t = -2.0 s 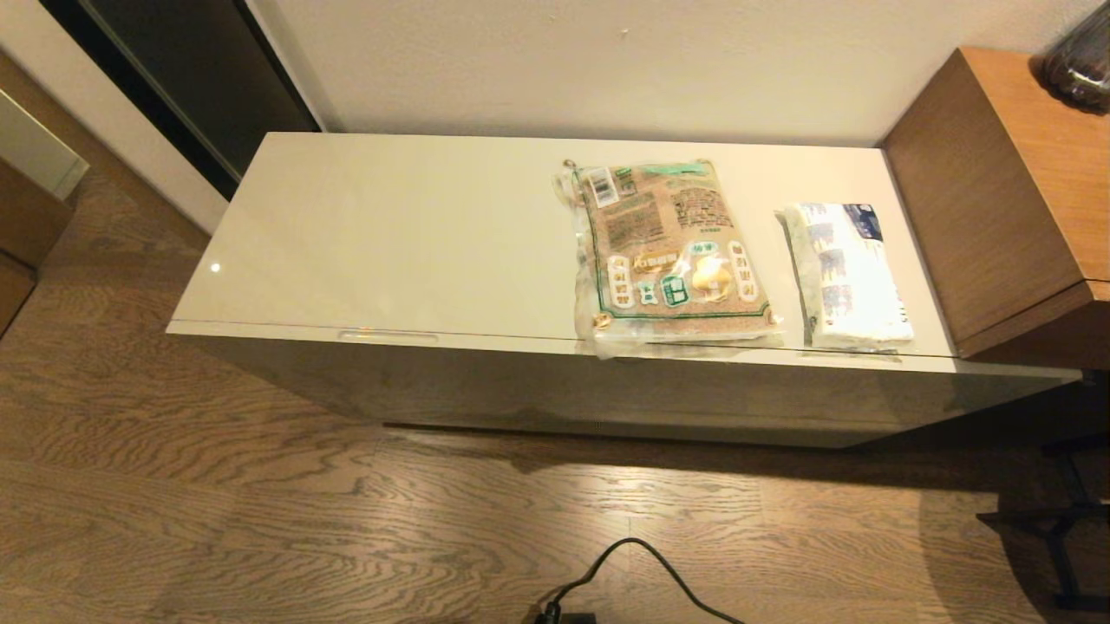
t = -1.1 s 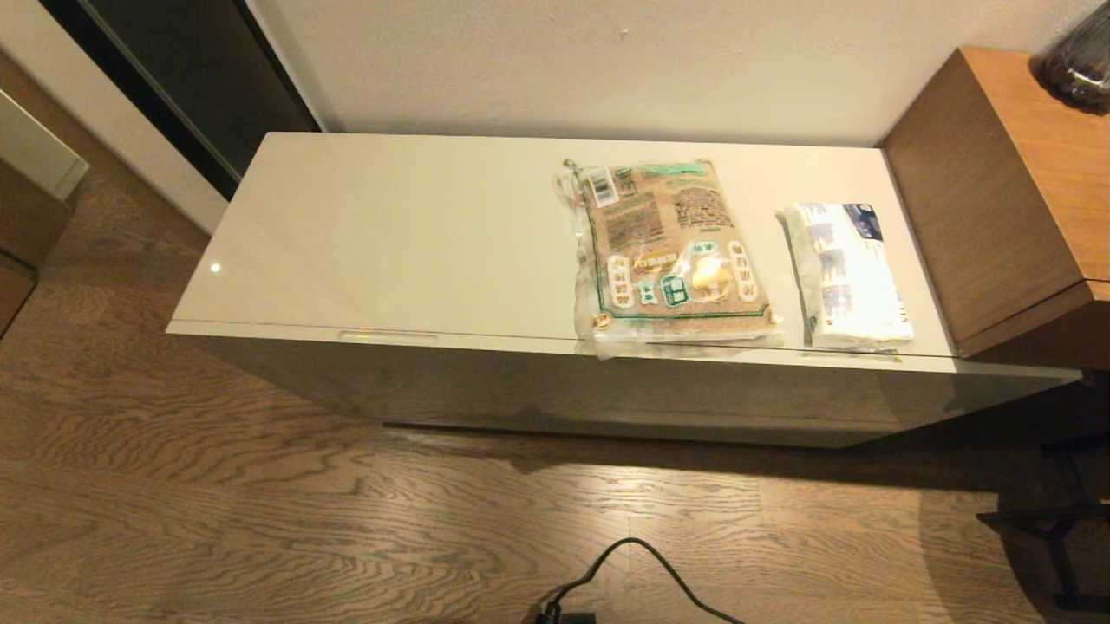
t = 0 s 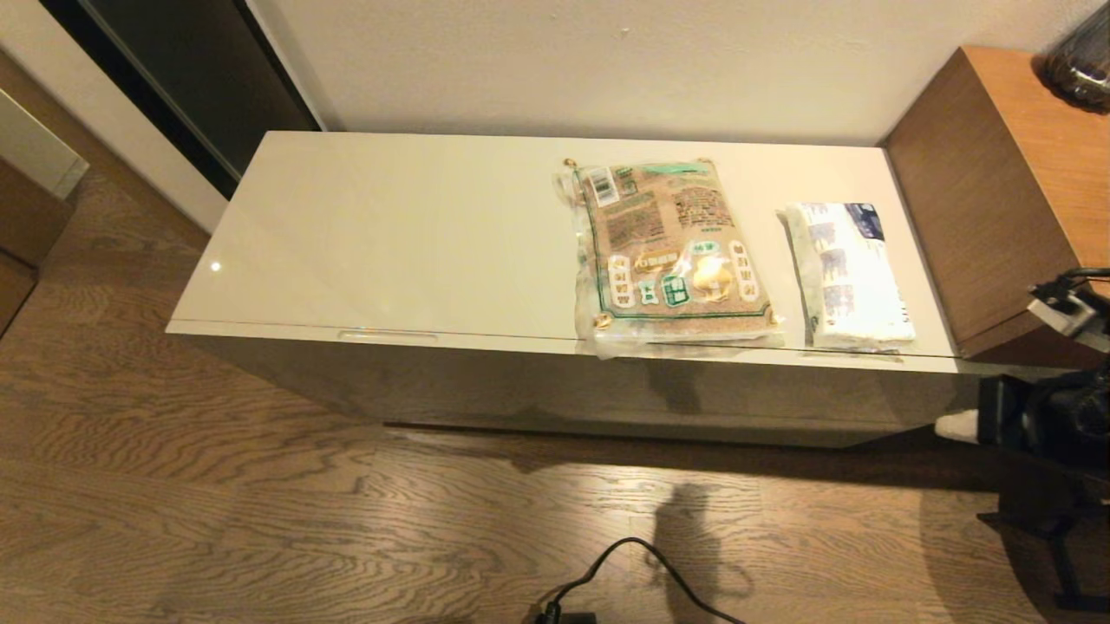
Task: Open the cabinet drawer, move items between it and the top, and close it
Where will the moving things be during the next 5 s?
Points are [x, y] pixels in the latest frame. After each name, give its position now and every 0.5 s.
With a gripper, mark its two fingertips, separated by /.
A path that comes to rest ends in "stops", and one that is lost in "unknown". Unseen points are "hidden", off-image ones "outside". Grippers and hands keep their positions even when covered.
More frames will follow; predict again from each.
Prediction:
glossy cabinet drawer: [610, 374] [610, 374] [610, 374] [610, 375] [607, 387] [600, 427] [593, 462] stops
black gripper with white fingers: [937, 423]/[940, 430] [880, 377]/[883, 384] [864, 361]/[869, 368] [841, 350]/[847, 357] [846, 376]/[851, 383] [875, 468]/[880, 476] [900, 543]/[904, 551] outside outside outside outside

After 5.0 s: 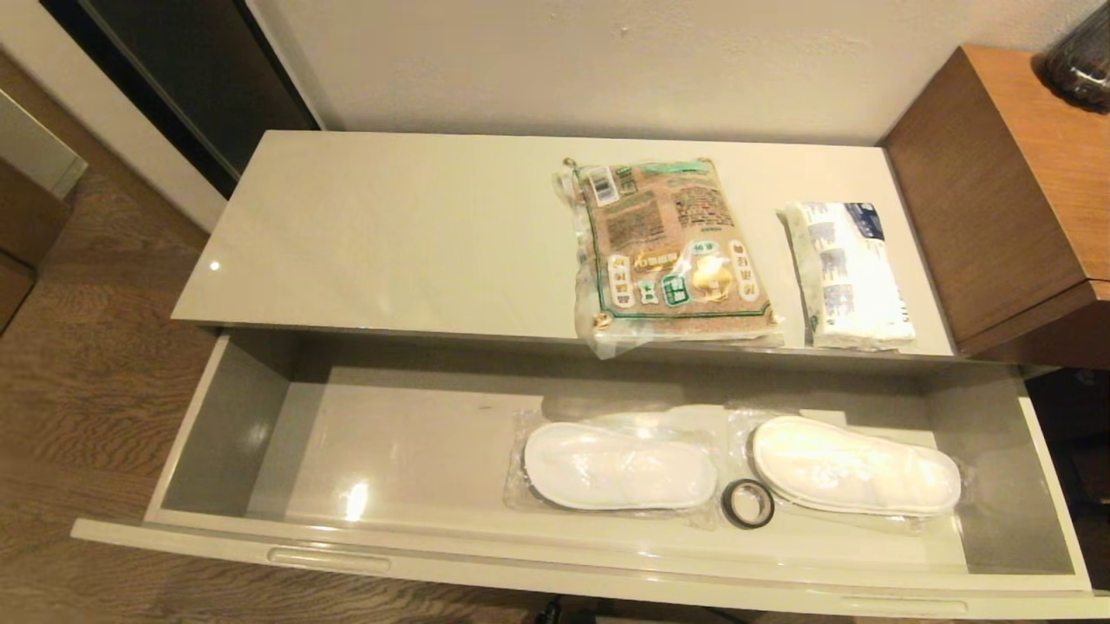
black gripper with white fingers: outside outside outside outside outside outside outside [1063, 367]/[1100, 388] [945, 289]/[1011, 313] [853, 263]/[934, 283] [824, 274]/[884, 288]

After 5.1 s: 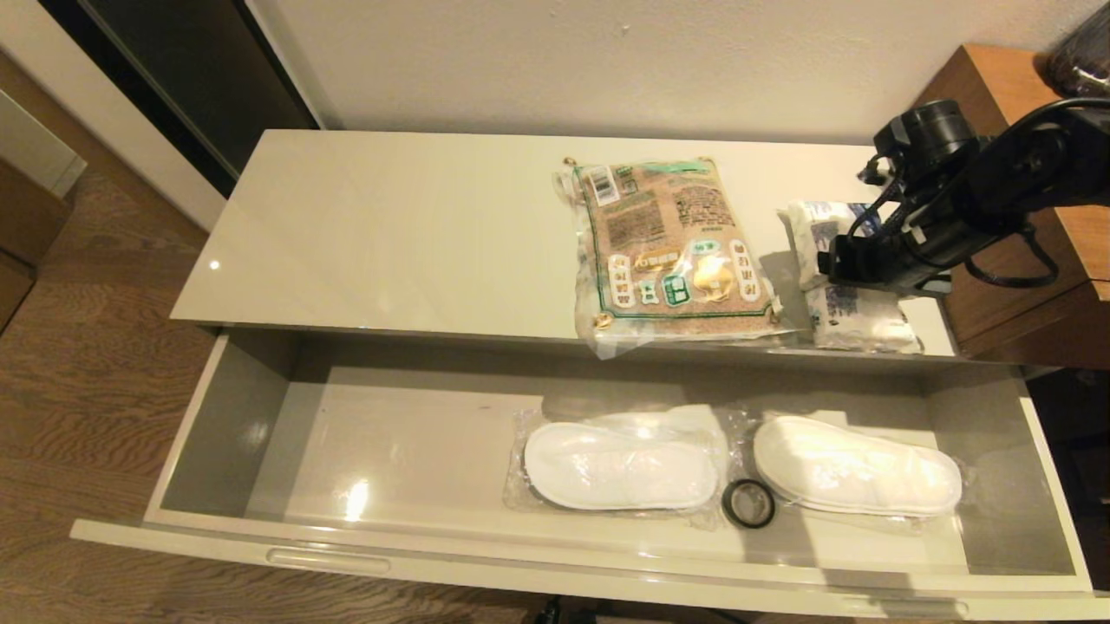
white and blue tissue pack: [850, 276] [866, 276] [880, 360] [893, 450] [900, 521] [861, 468] [853, 462] [842, 462] [827, 476] stops
black gripper with white fingers: [820, 276]/[871, 288] [846, 276]/[879, 285] [858, 355]/[890, 364] [868, 441]/[902, 449] [873, 509]/[908, 517] [841, 464]/[874, 475] [834, 460]/[867, 471] [823, 461]/[862, 474] [816, 463]/[876, 480] [850, 431]/[911, 452] [883, 400]/[945, 425]

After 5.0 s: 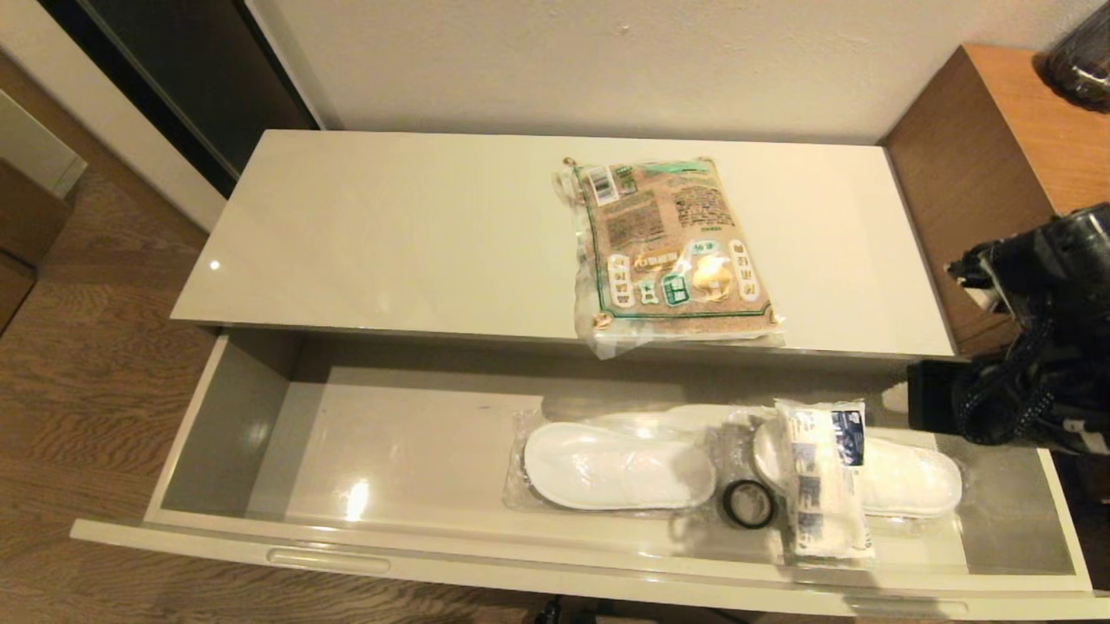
black gripper with white fingers: [883, 400]/[945, 425] [829, 361]/[888, 380] [775, 361]/[838, 378] [747, 362]/[809, 377] [718, 364]/[781, 376] [694, 361]/[756, 370] [724, 293]/[785, 301] [729, 239]/[803, 261] [718, 245]/[781, 308] [735, 248]/[787, 317] [735, 250]/[774, 314]

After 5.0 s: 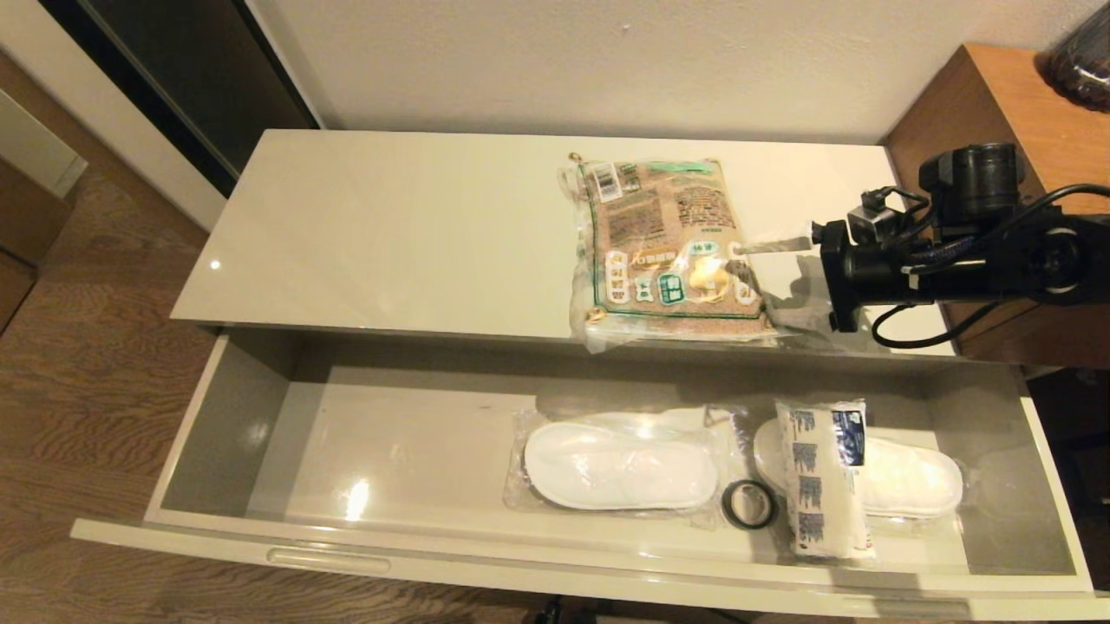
brown and green food bag: [664, 253] [663, 254] [661, 255] [653, 255] [644, 255] [637, 255] [638, 256] [652, 279] [669, 305] [682, 326] [682, 326]
black gripper with white fingers: [735, 250]/[774, 314] [722, 242]/[757, 303] [709, 235]/[741, 293] [695, 248]/[725, 293] [681, 263]/[709, 295] [669, 277]/[696, 298] [669, 285]/[697, 306] [712, 287]/[732, 304] [762, 287]/[772, 301] [788, 276]/[809, 285] [745, 256]/[811, 264]

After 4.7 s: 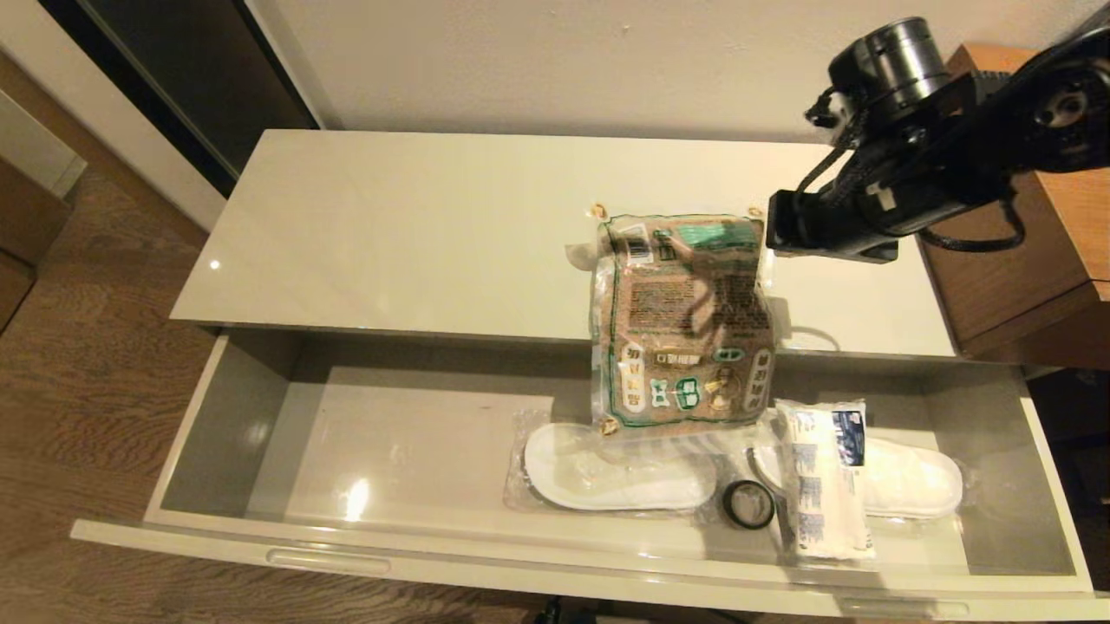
black gripper with white fingers: [756, 248]/[820, 255] [738, 261]/[805, 270] [744, 248]/[810, 262] [747, 244]/[814, 258] [752, 236]/[815, 268] [761, 248]/[813, 299] [762, 253]/[801, 312] [752, 243]/[782, 303] [740, 237]/[764, 298] [714, 243]/[738, 295] [700, 268]/[723, 299]

